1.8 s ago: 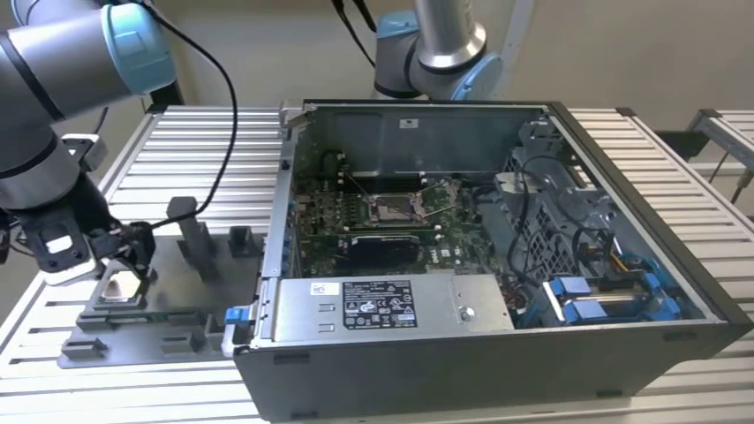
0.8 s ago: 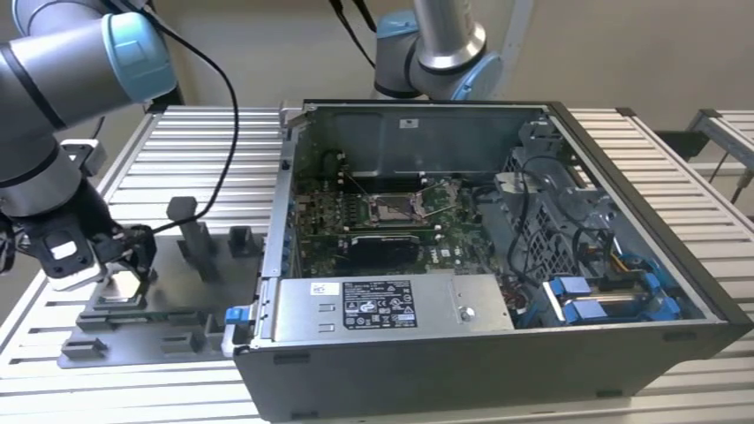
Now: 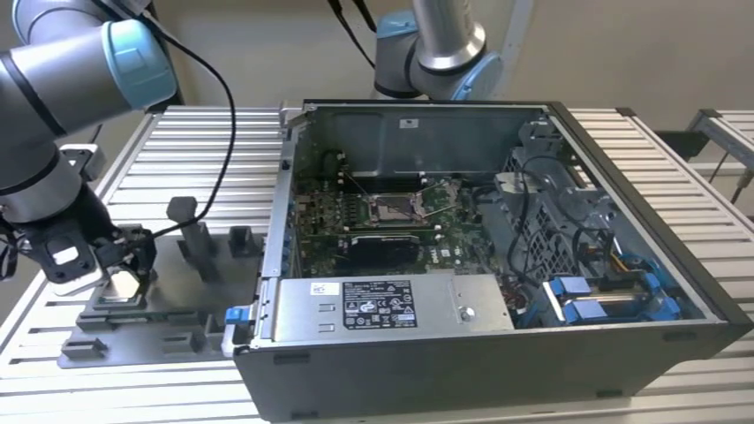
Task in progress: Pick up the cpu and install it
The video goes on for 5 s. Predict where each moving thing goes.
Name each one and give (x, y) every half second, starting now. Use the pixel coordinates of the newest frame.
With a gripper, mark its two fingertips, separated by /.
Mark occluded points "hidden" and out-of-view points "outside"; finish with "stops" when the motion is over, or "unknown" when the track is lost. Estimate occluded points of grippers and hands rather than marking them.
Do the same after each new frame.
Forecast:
gripper: (150, 276)/(83, 278) (150, 276)/(82, 278) (150, 278)/(82, 280) (149, 278)/(82, 280) (149, 279)/(82, 281) (150, 280)/(82, 282) (150, 280)/(82, 282) (150, 281)/(82, 282) (120, 286)/(120, 286) stops

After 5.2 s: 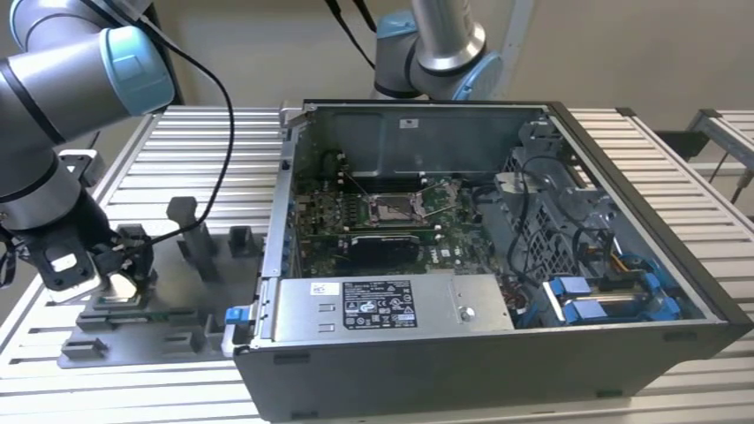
square silver CPU: (121, 287) (117, 283) (111, 277) (104, 268) (97, 257) (89, 246) (80, 234) (70, 220) (58, 203) (50, 192) (49, 191)
gripper: (120, 286)/(120, 286) (117, 281)/(117, 281) (112, 275)/(112, 275) (107, 267)/(107, 267) (99, 255)/(99, 255) (92, 243)/(92, 243) (83, 230)/(83, 230) (74, 216)/(74, 216) (65, 201)/(65, 201) (57, 187)/(57, 187) (57, 187)/(57, 187)

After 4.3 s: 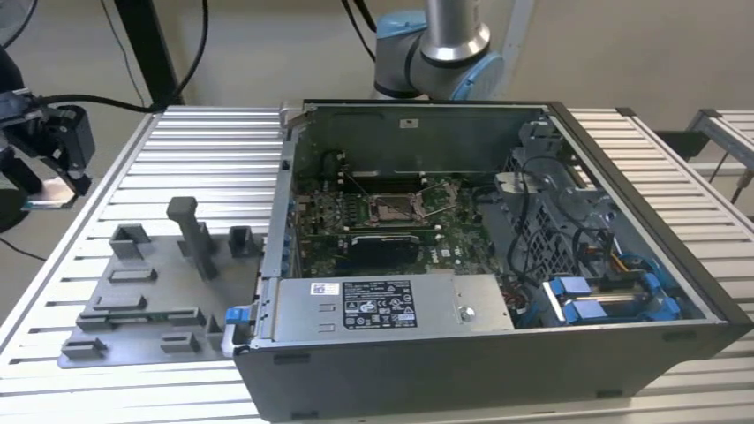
square silver CPU: (51, 193) (49, 191) (48, 190) (46, 188) (50, 186) (57, 183) (64, 180) (71, 178) (80, 175) (95, 174) (111, 174)
gripper: (59, 190)/(59, 190) (57, 187)/(57, 187) (57, 187)/(57, 187) (56, 186)/(56, 186) (49, 175)/(49, 175) (47, 173)/(47, 173) (53, 172)/(53, 172) (71, 172)/(71, 172) (87, 171)/(87, 171) (103, 171)/(103, 171) (118, 170)/(118, 170)

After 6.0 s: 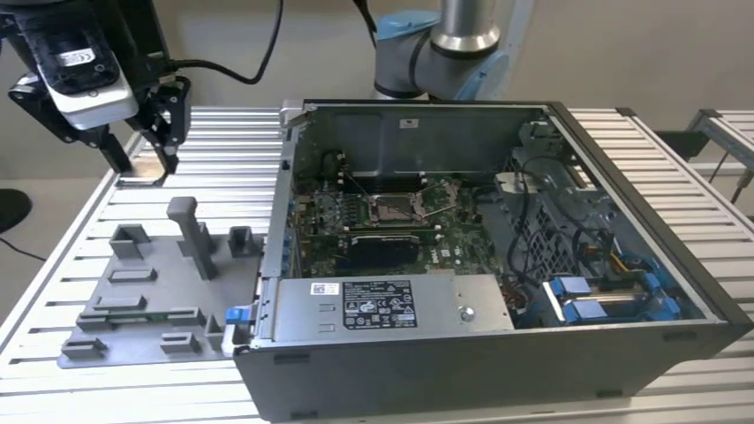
square silver CPU: (143, 172) (159, 171) (176, 169) (193, 168) (210, 167) (226, 167) (241, 166) (259, 166) (276, 165) (294, 165) (310, 165)
gripper: (149, 168)/(149, 168) (166, 167)/(166, 167) (182, 166)/(182, 166) (199, 166)/(199, 166) (215, 166)/(215, 166) (231, 166)/(231, 166) (246, 165)/(246, 165) (262, 165)/(262, 165) (279, 165)/(279, 165) (297, 165)/(297, 165) (313, 164)/(313, 164)

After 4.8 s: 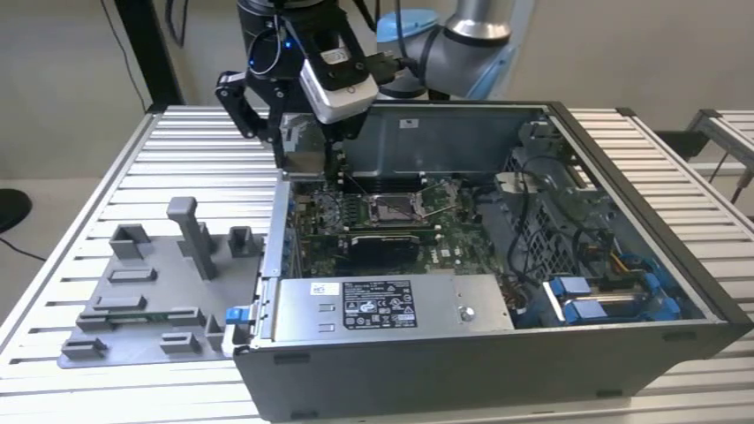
square silver CPU: (304, 165) (319, 165) (334, 164) (350, 164) (362, 164) (372, 164) (379, 164) (380, 160) (378, 155) (372, 148) (369, 138)
gripper: (307, 165)/(307, 165) (322, 164)/(322, 164) (337, 164)/(337, 164) (351, 164)/(351, 164) (364, 164)/(364, 164) (375, 164)/(375, 164) (381, 164)/(381, 164) (382, 163)/(382, 163) (379, 156)/(379, 156) (373, 148)/(373, 148) (368, 139)/(368, 139)

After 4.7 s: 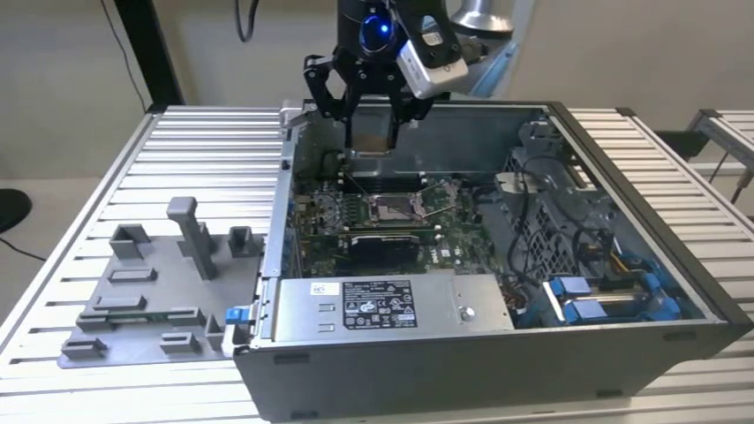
square silver CPU: (370, 145) (368, 134) (366, 125) (365, 119) (364, 115) (366, 115) (370, 115) (376, 114) stops
gripper: (370, 145)/(370, 145) (367, 135)/(367, 135) (366, 125)/(366, 125) (365, 119)/(365, 119) (365, 117)/(365, 117) (365, 117)/(365, 117) (369, 117)/(369, 117) (375, 116)/(375, 116) stops

